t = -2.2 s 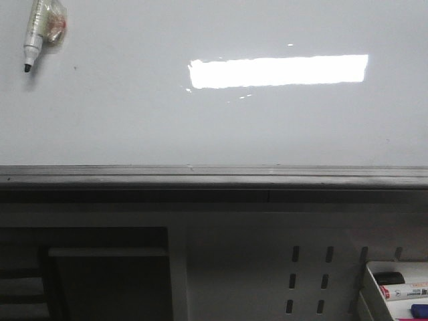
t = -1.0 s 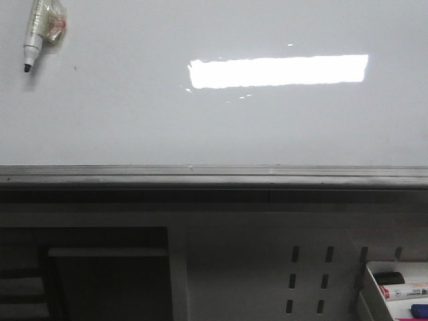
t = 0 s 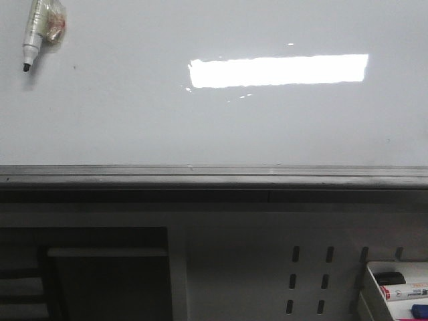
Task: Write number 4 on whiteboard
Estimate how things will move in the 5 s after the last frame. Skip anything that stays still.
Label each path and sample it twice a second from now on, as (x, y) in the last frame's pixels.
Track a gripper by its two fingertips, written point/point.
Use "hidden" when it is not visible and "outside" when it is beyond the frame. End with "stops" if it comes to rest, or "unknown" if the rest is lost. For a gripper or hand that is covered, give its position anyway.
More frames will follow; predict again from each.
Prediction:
white marker with taped red magnet: (40, 25) (40, 25) (40, 25) (40, 25) (40, 25) (40, 25) (42, 24) (43, 23) hidden (173, 45) (233, 66)
left gripper: outside outside outside outside outside (58, 20)/(18, 25) (56, 25)/(26, 27) (54, 28)/(32, 28) outside (169, 77)/(148, 48) (217, 101)/(199, 71)
right gripper: outside outside outside outside outside outside outside outside outside (385, 8)/(368, 0) (325, 36)/(305, 0)

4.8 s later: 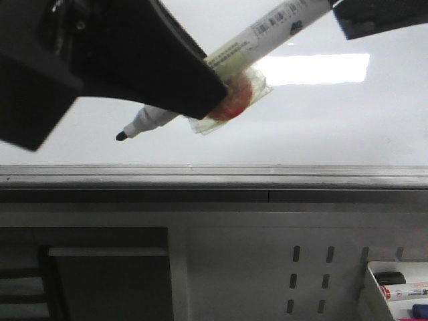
white marker with taped red magnet: (231, 68) (237, 64) (238, 51) (238, 50) (254, 32) (273, 10) (246, 1) (212, 8) (182, 34) (228, 29) (219, 26)
left gripper: (215, 102)/(197, 72) (221, 100)/(203, 70) (231, 80)/(211, 50) (234, 76)/(214, 48) outside outside outside outside outside outside outside
right gripper: (343, 28)/(320, 0) (298, 48)/(284, 0) (285, 57)/(259, 0) (277, 42)/(259, 12) (295, 22)/(279, 8) (320, 0)/(304, 0) outside (206, 3)/(211, 0) (186, 26)/(200, 26) (232, 21)/(246, 21) (224, 18)/(239, 18)

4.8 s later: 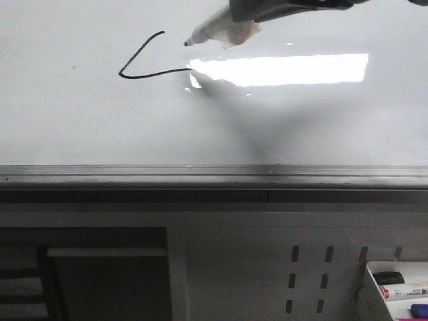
white marker with taped red magnet: (229, 20) (204, 36) (203, 17) hidden (114, 35) (123, 54) (121, 48) (116, 36) (115, 30) (117, 28) (99, 31)
left gripper: outside outside outside (82, 5)/(64, 0) (80, 10)/(62, 0) (73, 64)/(56, 12) (84, 74)/(65, 19) (99, 70)/(78, 23) (105, 67)/(84, 26) (105, 65)/(85, 27) (92, 60)/(73, 31)
right gripper: (235, 13)/(250, 13) (207, 27)/(222, 27) (209, 8)/(227, 10) outside (119, 19)/(146, 28) (131, 33)/(159, 43) (132, 25)/(161, 35) (130, 11)/(159, 20) (130, 4)/(158, 13) (129, 2)/(160, 11) outside

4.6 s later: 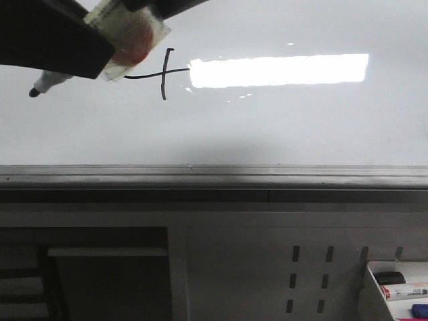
white marker with taped red magnet: (118, 28) (94, 32) (70, 36) (46, 40) (50, 41) (53, 41) (52, 37) (51, 35) stops
left gripper: (105, 64)/(86, 27) (89, 59)/(69, 32) (73, 54)/(53, 37) (57, 48)/(37, 42) (62, 50)/(41, 44) (66, 49)/(44, 43) (72, 47)/(37, 47) (74, 38)/(26, 43) outside outside outside

